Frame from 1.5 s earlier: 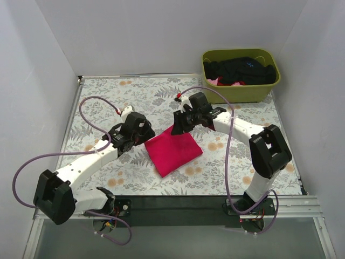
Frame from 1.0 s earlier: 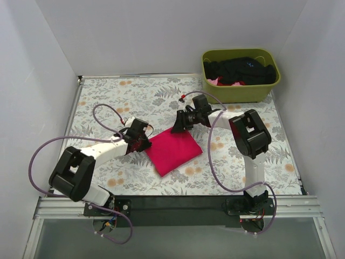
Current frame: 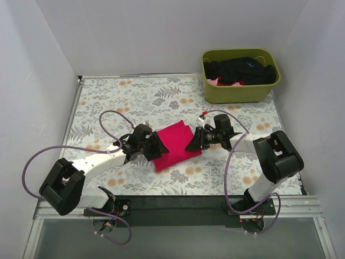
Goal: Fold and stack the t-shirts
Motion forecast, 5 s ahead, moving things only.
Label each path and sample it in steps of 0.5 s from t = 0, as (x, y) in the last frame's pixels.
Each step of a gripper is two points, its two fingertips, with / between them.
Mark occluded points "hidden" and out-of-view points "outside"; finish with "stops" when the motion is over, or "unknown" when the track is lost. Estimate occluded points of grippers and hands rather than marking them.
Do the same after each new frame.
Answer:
robot's left gripper: (161, 155)/(168, 151) (154, 164)/(164, 157) (139, 147)/(151, 140) (143, 142)/(150, 139) (143, 141)/(149, 139) (143, 141)/(154, 136) (149, 138)/(154, 136) (151, 138)/(153, 137) (150, 133)/(154, 132) (148, 137)/(155, 135) (151, 132)/(153, 132)
robot's right gripper: (185, 148)/(187, 148) (195, 153)/(197, 154) (190, 125)/(192, 124) (187, 134)/(189, 134) (194, 135)/(195, 135) (187, 116)/(190, 115) (182, 124)/(185, 123) (183, 123)/(183, 123) (188, 120)/(188, 120) stops

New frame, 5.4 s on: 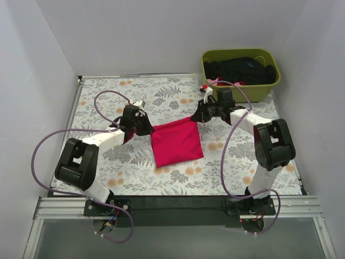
folded red t-shirt: (176, 142) (176, 144) (176, 144) (176, 143) (177, 143) (177, 143) (182, 141) (187, 140) (188, 140) (209, 136) (246, 129)
robot's left gripper: (152, 130)/(154, 130) (147, 132)/(155, 130) (154, 124)/(160, 122) (148, 132)/(154, 129) (146, 139)/(161, 131) (147, 153)/(158, 149) (156, 149)/(161, 148) (154, 148)/(167, 144) (125, 139)/(138, 133) (119, 141)/(133, 135) (119, 139)/(132, 133)
robot's right gripper: (191, 119)/(191, 119) (189, 121)/(192, 120) (189, 122)/(193, 121) (197, 146)/(200, 146) (204, 139)/(213, 139) (212, 145)/(226, 144) (209, 150)/(222, 149) (207, 141)/(218, 141) (202, 138)/(211, 137) (230, 133)/(231, 133) (249, 123)/(259, 125)

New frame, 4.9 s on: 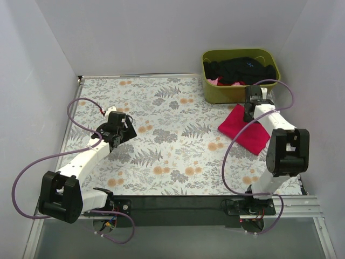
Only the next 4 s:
folded red t-shirt: (245, 129) (249, 129) (262, 126) (263, 124) (258, 129) stops
robot's left gripper: (119, 139)/(132, 133) (119, 140)/(132, 135) (119, 140)/(132, 135) (119, 140)/(132, 134) (120, 140)/(133, 134) (120, 140)/(133, 134) (95, 121)/(114, 109) (70, 141)/(88, 126) (66, 148)/(83, 136)
robot's right gripper: (252, 122)/(263, 124) (245, 139)/(253, 144) (262, 125)/(271, 131) (242, 119)/(247, 121) (237, 139)/(241, 141) (245, 136)/(253, 139) (267, 105)/(292, 113) (281, 132)/(313, 136) (269, 132)/(300, 131)

